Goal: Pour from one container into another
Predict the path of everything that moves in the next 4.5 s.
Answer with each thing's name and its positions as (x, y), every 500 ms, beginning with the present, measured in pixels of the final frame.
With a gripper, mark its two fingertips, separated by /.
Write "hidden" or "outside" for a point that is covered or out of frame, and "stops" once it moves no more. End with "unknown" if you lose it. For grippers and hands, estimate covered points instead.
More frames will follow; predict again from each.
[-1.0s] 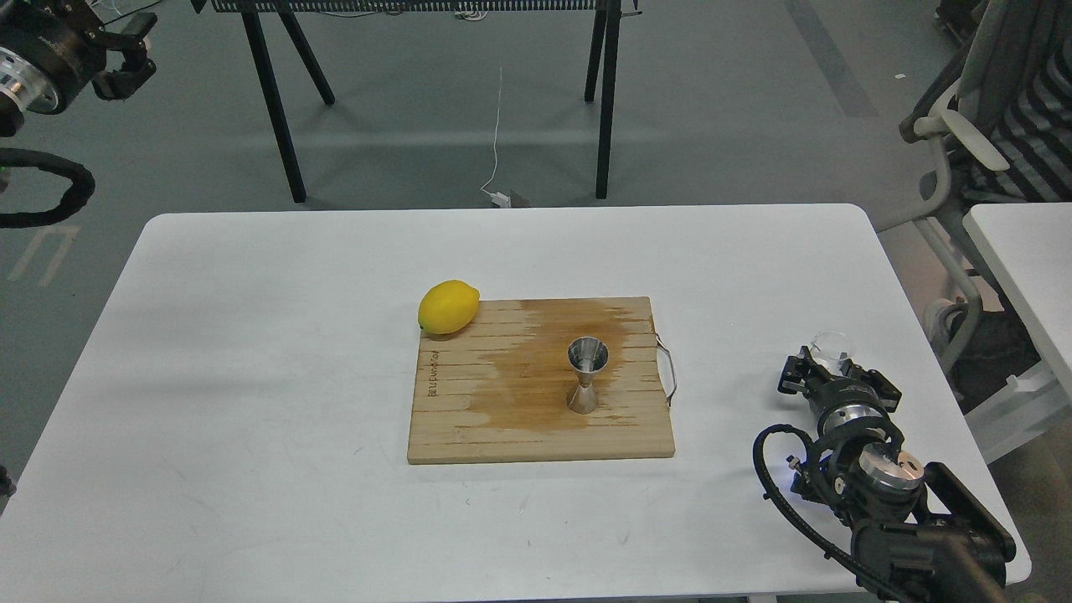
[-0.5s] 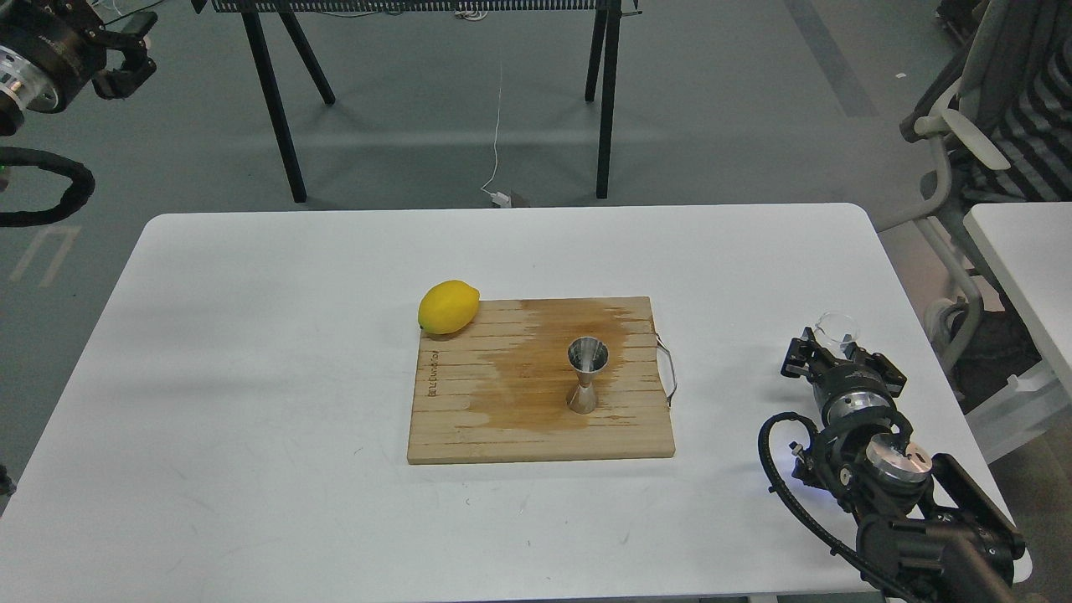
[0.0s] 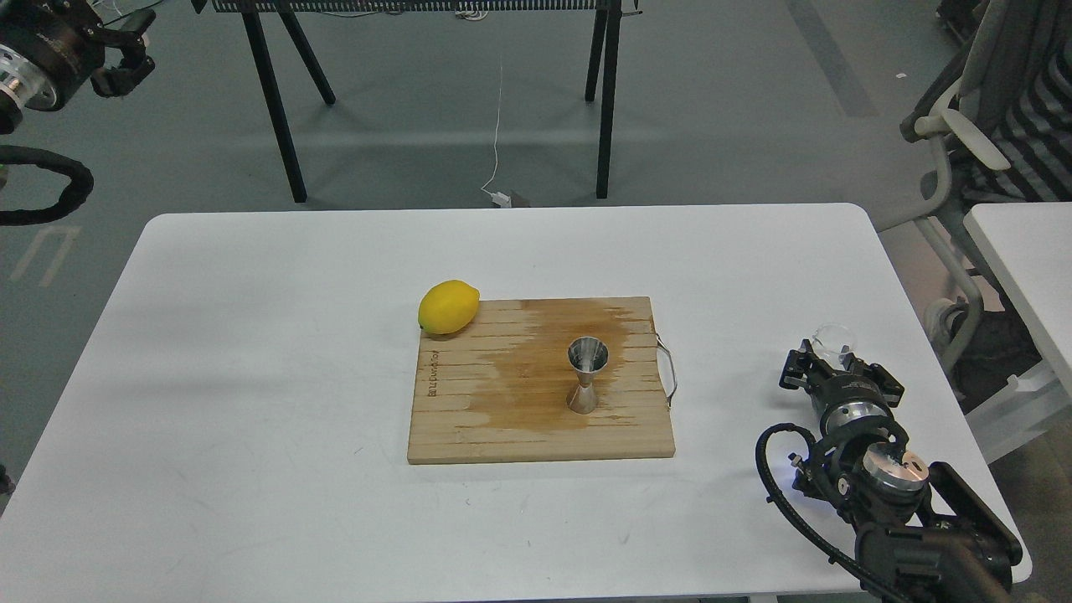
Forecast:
small clear glass cup: (829, 347) (823, 351) (815, 349) (816, 348) (814, 355) (809, 361) stops
robot's left gripper: outside/(144, 9) outside/(144, 8) outside/(145, 7) outside/(145, 3) outside outside outside outside outside/(205, 53) outside/(206, 67)
robot's right gripper: (859, 357)/(798, 346) (853, 360)/(788, 350) (815, 349)/(806, 348) (846, 356)/(780, 348) (846, 356)/(780, 347) (858, 343)/(791, 335) (914, 259)/(839, 253) (897, 71)/(814, 108) (837, 73)/(780, 137) (877, 64)/(810, 123)

